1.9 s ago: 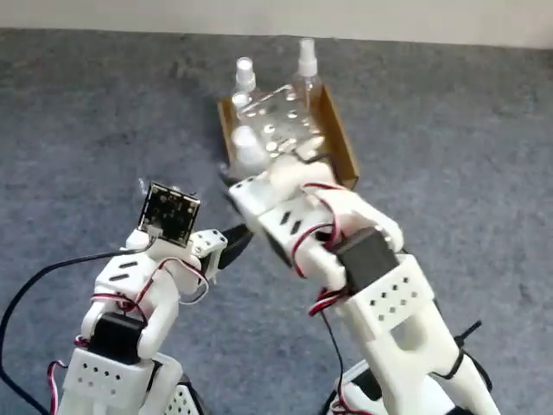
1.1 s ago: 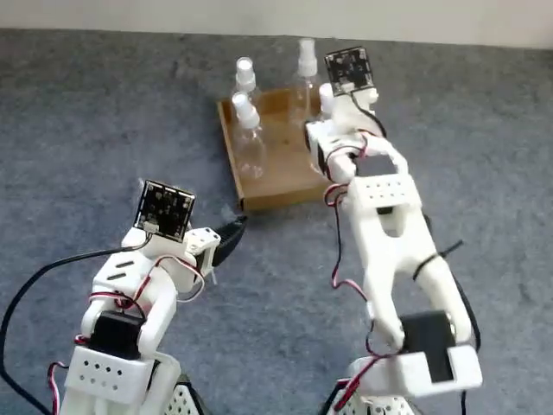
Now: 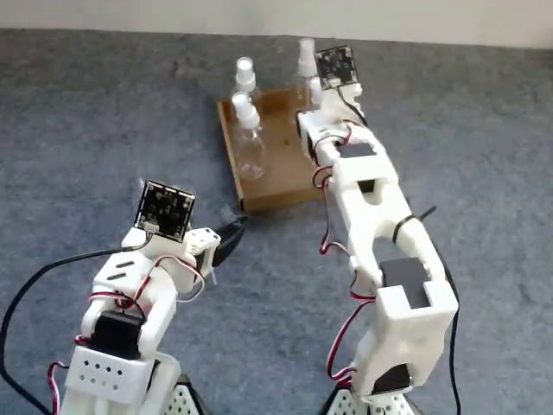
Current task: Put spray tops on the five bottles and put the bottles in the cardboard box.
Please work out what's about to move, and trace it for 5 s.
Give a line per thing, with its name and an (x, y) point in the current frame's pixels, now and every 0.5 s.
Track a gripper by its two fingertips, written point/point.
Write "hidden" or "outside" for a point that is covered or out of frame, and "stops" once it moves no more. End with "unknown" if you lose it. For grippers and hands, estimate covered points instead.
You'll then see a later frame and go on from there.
left gripper: (190, 191)/(247, 216) (190, 191)/(247, 216) (190, 191)/(247, 216) (190, 191)/(247, 216) (190, 191)/(247, 216) (190, 191)/(247, 216) (190, 191)/(247, 216) (95, 206)/(134, 214) (0, 220)/(21, 213) outside outside
right gripper: (297, 112)/(333, 107) (295, 107)/(331, 103) (293, 107)/(329, 103) (293, 108)/(334, 103) (294, 104)/(341, 98) (296, 95)/(343, 89) (298, 86)/(346, 80) (249, 146)/(288, 131) (200, 206)/(230, 182) (145, 221)/(177, 200) (138, 227)/(164, 210)

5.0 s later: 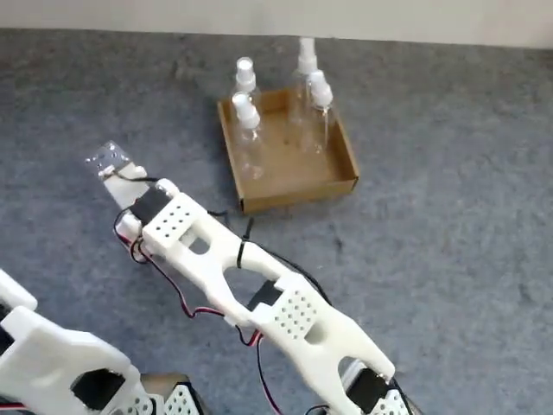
clear plastic bottle: (157, 224) (203, 200) (361, 215) (442, 235) (450, 237) hidden hidden hidden hidden hidden hidden
white spray top with tube: hidden (192, 219) (192, 219) (189, 218) (181, 217) (171, 237) (164, 258) (169, 270) (168, 271) (163, 247) (164, 252)
left gripper: outside (21, 194)/(29, 185) (124, 179)/(157, 173) (161, 192)/(194, 186) (166, 205)/(192, 200) (167, 218)/(188, 226) (164, 237)/(183, 249) (168, 240)/(189, 253) (171, 252)/(186, 262) (166, 225)/(181, 232) (165, 224)/(181, 229)
right gripper: (138, 227)/(164, 210) (176, 189)/(205, 172) (345, 215)/(378, 204) (425, 240)/(456, 240) (432, 238)/(463, 242) (436, 237)/(471, 243) (436, 235)/(473, 242) (436, 236)/(473, 243) (435, 239)/(473, 246) (435, 239)/(473, 246) (435, 227)/(474, 233)

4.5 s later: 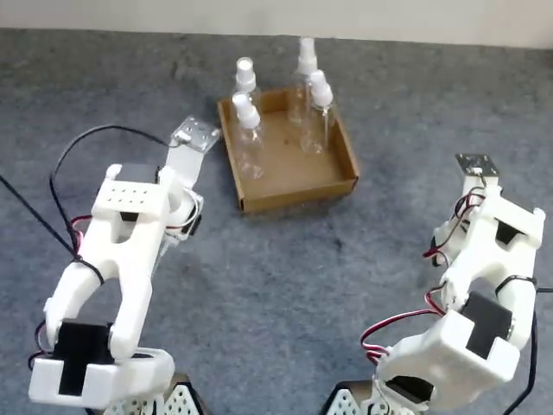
clear plastic bottle: hidden hidden (458, 239) hidden hidden hidden hidden (237, 265) (230, 275) stops
white spray top with tube: (163, 247) (164, 252) (164, 256) (164, 256) (164, 250) (159, 223) (136, 198) (121, 177) (134, 173) (151, 181) (146, 173)
left gripper: (166, 225)/(181, 232) (165, 224)/(181, 229) (164, 223)/(181, 227) (164, 223)/(181, 227) (163, 215)/(180, 219) (153, 181)/(172, 182) (118, 161)/(141, 156) (91, 146)/(117, 135) (95, 151)/(121, 134) (117, 157)/(143, 143) (111, 149)/(137, 134)
right gripper: (435, 239)/(473, 246) (435, 227)/(474, 233) (433, 214)/(473, 220) (431, 226)/(469, 232) (425, 227)/(457, 230) (393, 188)/(426, 187) (294, 231)/(325, 217) (213, 268)/(243, 243) (201, 279)/(232, 252) stops

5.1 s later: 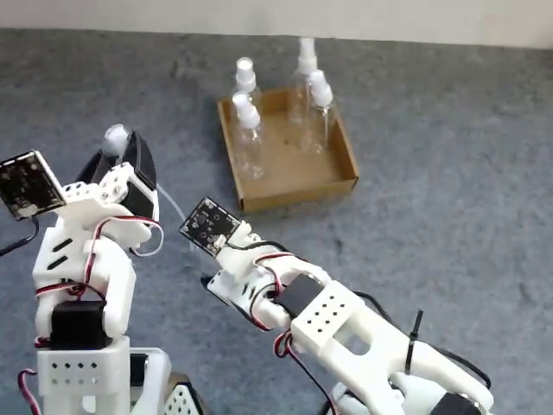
clear plastic bottle: (230, 275) (230, 275) (244, 258) (255, 247) (262, 236) (263, 232) (261, 228) (261, 232) (246, 246) (243, 249) (242, 224)
white spray top with tube: (144, 171) (159, 178) (204, 204) (225, 213) (229, 201) (228, 188) (227, 190) (228, 197) (216, 213) (214, 216) (218, 187)
left gripper: (109, 146)/(134, 131) (125, 150)/(150, 136) (172, 176)/(198, 168) (196, 193)/(223, 189) (202, 201)/(227, 200) (193, 205)/(215, 204) (167, 193)/(188, 190) (153, 178)/(171, 174) (150, 175)/(168, 170) (156, 177)/(175, 173) (170, 180)/(195, 183)
right gripper: (201, 279)/(232, 252) (201, 279)/(232, 252) (206, 263)/(244, 231) (217, 254)/(255, 220) (226, 242)/(264, 210) (226, 233)/(263, 201) (219, 220)/(257, 192) (220, 223)/(257, 196) (209, 242)/(244, 213) (206, 246)/(241, 216) (207, 218)/(246, 192)

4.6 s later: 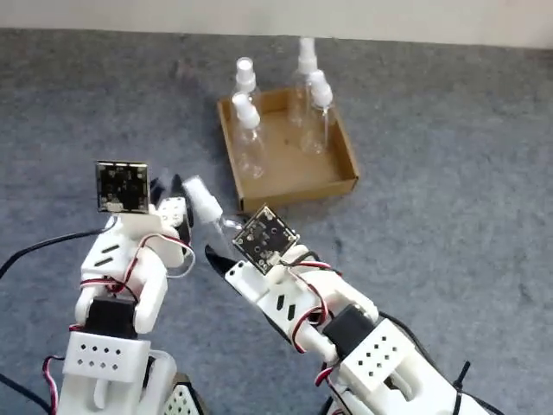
clear plastic bottle: (243, 249) (242, 218) (242, 187) (239, 164) (244, 171) (270, 166) (283, 154) (284, 164) (287, 165) (290, 166) (292, 167)
white spray top with tube: (214, 216) (219, 180) (224, 144) (225, 117) (233, 130) (270, 126) (288, 117) (288, 135) (292, 138) (297, 141) (299, 141)
left gripper: (158, 178)/(176, 174) (173, 181)/(199, 186) (187, 183)/(223, 198) (198, 187)/(242, 211) (198, 192)/(247, 215) (185, 186)/(224, 198) (164, 183)/(182, 184) stops
right gripper: (206, 246)/(241, 216) (207, 211)/(247, 186) (209, 175)/(253, 155) (208, 148)/(256, 132) (212, 158)/(264, 140) (244, 147)/(295, 135) (265, 134)/(305, 127) (266, 148)/(304, 140) (269, 149)/(307, 141) (273, 150)/(314, 142) (274, 151)/(320, 142)

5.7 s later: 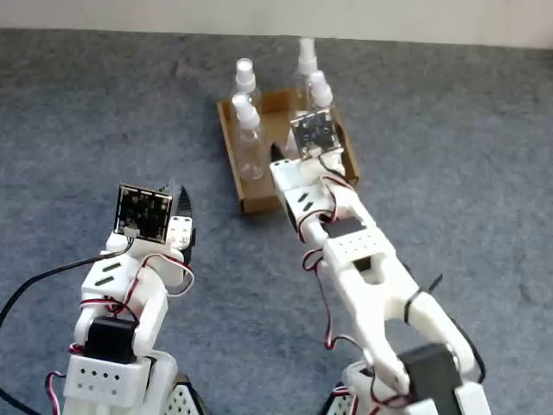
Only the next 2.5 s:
left gripper: (167, 184)/(183, 185) (167, 184)/(183, 185) (126, 198)/(143, 196) (127, 232)/(144, 230) (127, 266)/(144, 264) (128, 293)/(144, 291)
right gripper: (274, 143)/(322, 134) (282, 143)/(327, 134) (326, 220)/(344, 214) (329, 250)/(345, 244) (331, 280)/(346, 273) (334, 304)/(347, 297)

